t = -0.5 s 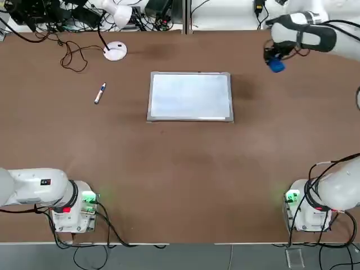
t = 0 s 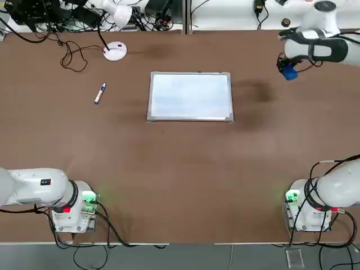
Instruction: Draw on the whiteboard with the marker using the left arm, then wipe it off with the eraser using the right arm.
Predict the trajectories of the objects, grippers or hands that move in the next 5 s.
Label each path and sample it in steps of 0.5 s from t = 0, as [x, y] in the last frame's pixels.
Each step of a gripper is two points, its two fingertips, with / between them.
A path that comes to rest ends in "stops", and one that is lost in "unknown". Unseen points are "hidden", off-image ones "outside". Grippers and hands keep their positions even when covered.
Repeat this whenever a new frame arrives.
blue eraser: [289, 71] [293, 76] [298, 81] [300, 84] stops
right gripper: [282, 72]/[294, 69] [287, 77]/[299, 74] [292, 82]/[304, 80] [293, 84]/[306, 83] [293, 85]/[306, 84] [293, 86]/[306, 84] [291, 86]/[308, 84] [291, 82]/[310, 81] [296, 70]/[315, 70] [297, 61]/[318, 61] [295, 48]/[319, 49]

